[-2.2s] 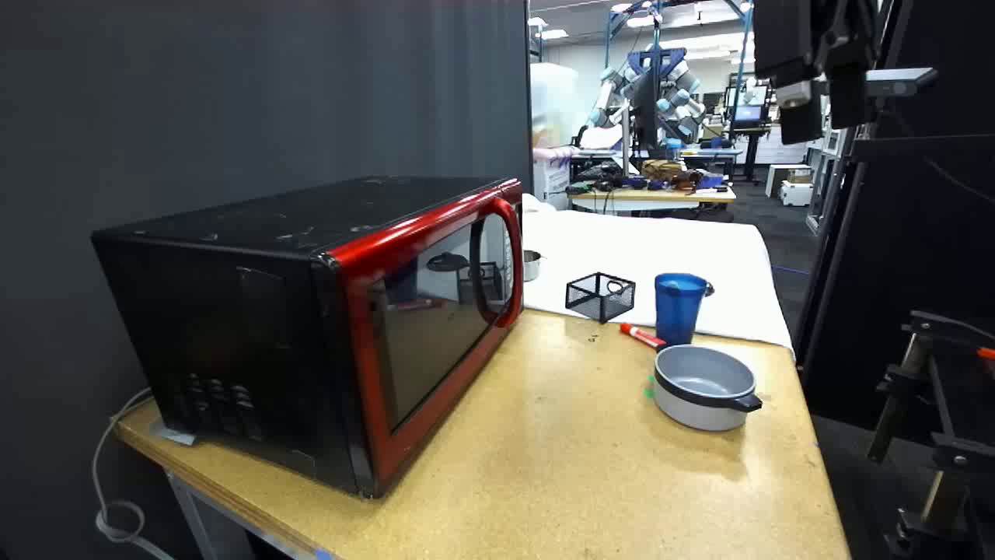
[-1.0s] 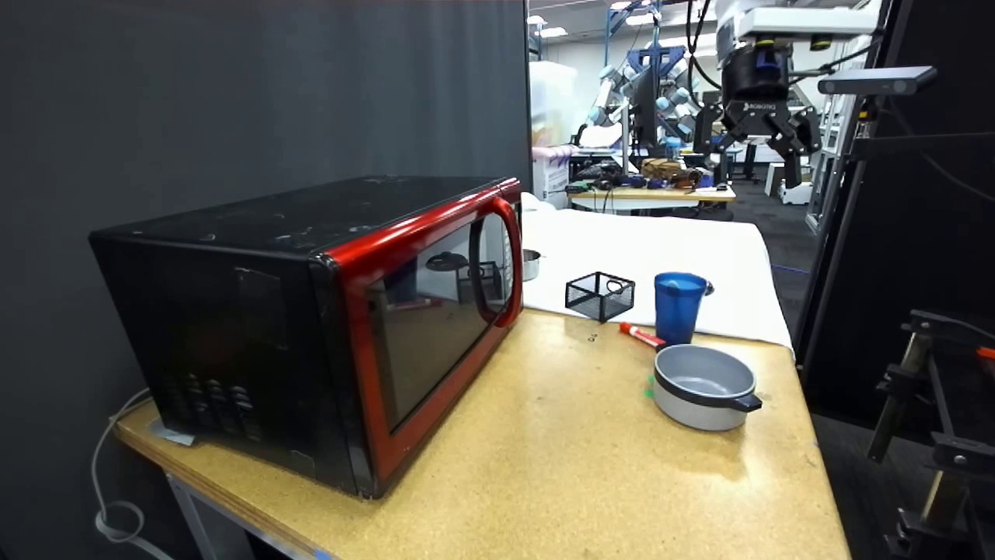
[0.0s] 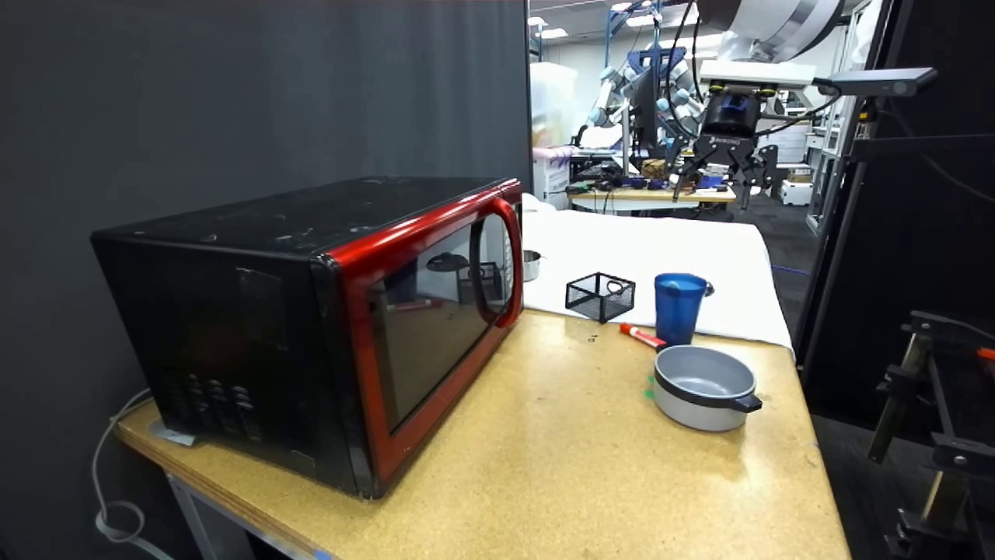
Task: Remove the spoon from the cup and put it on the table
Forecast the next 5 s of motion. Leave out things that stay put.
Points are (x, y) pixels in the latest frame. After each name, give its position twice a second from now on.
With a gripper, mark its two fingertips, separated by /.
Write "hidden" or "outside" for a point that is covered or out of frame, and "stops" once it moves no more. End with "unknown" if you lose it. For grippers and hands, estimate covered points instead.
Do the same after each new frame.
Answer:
gripper: (739, 212)/(678, 201) (721, 220)/(665, 210) (707, 242)/(653, 231) (685, 263)/(654, 255) (687, 276)/(662, 270) (689, 284)/(668, 280) (690, 298)/(667, 294) (680, 291)/(672, 290) (672, 277)/(671, 277) (687, 276)/(659, 272) (695, 282)/(669, 279)

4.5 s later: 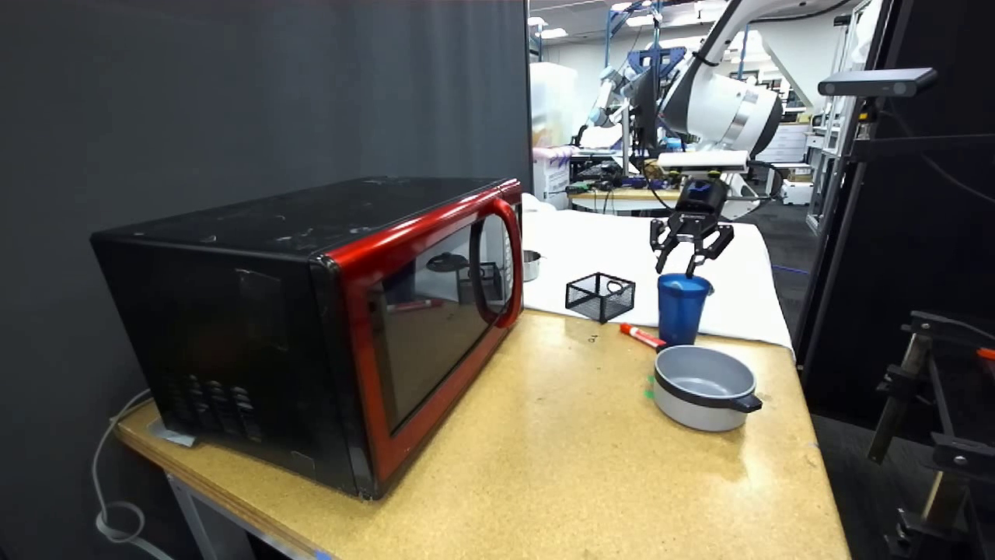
gripper: (686, 276)/(660, 272) (695, 282)/(669, 278) (709, 283)/(660, 278) (695, 287)/(669, 284) (682, 286)/(682, 285) (696, 284)/(673, 282) (735, 278)/(685, 274) (744, 270)/(690, 267) (731, 270)/(672, 265) (728, 280)/(670, 276) (708, 286)/(678, 283)

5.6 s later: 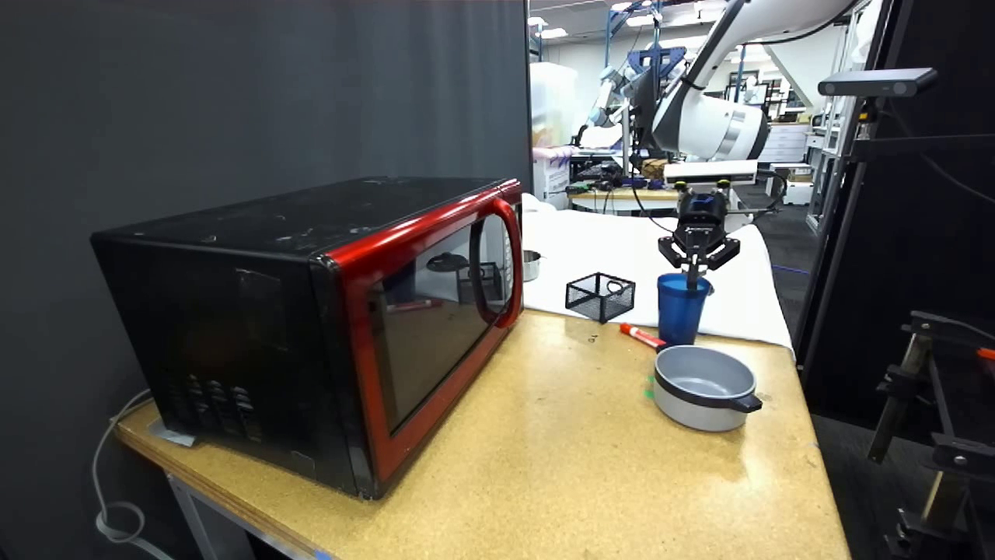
light blue spoon: (678, 311) (678, 311) (678, 311) (682, 310) (688, 309) (688, 301) (680, 276) (665, 241) (639, 242) (615, 244) (605, 261)
red and white marker: (648, 339) (644, 341) (634, 345) stops
gripper: (692, 286)/(691, 286) (702, 287)/(682, 285) (719, 287)/(671, 283) (706, 289)/(680, 287) (695, 287)/(691, 287) (692, 284)/(690, 284) (678, 256)/(675, 256) (664, 210)/(661, 209) (646, 205)/(643, 205) (616, 228)/(614, 228) (603, 237)/(601, 237)

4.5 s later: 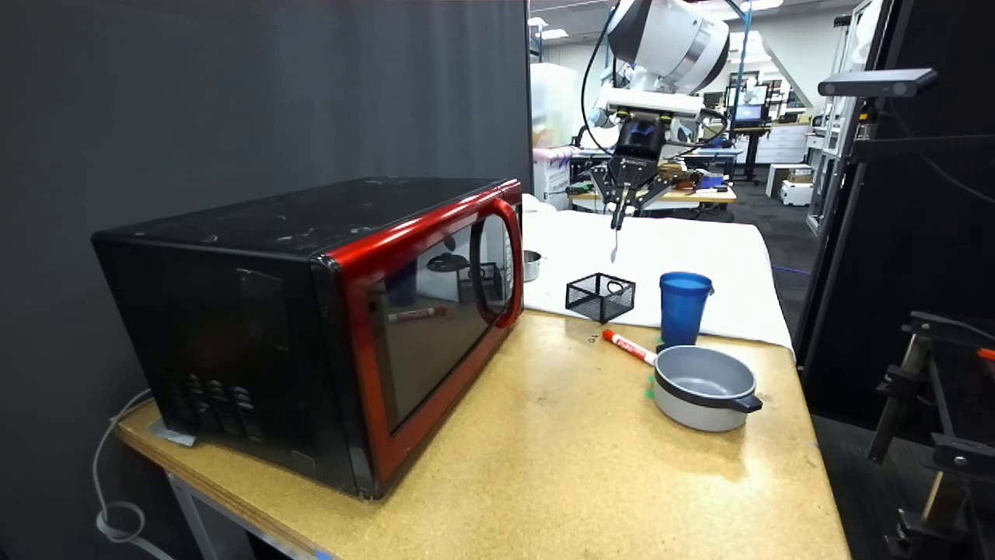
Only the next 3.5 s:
light blue spoon: (616, 243) (606, 260) (600, 284) (604, 316) (602, 341) (590, 352) stops
gripper: (618, 228)/(615, 227) (603, 235)/(601, 235) (601, 273)/(598, 273) (610, 320)/(608, 319) (617, 342)/(614, 342) (636, 348)/(608, 346) (664, 349)/(607, 349) (639, 247)/(589, 237)

